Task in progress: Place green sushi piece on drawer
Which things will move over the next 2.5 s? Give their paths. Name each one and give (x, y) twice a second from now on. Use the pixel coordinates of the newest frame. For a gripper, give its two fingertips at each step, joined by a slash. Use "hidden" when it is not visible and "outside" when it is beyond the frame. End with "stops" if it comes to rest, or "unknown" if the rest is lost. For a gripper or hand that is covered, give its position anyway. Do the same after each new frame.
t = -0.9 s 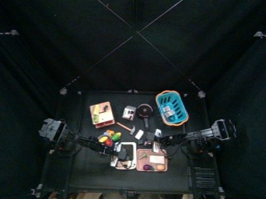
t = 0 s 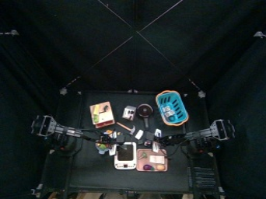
left gripper: (127, 150)/(127, 148) (121, 139)/(121, 137) (116, 128)/(116, 125) (112, 123)/(111, 118) (110, 121)/(109, 114) (110, 121)/(109, 113)

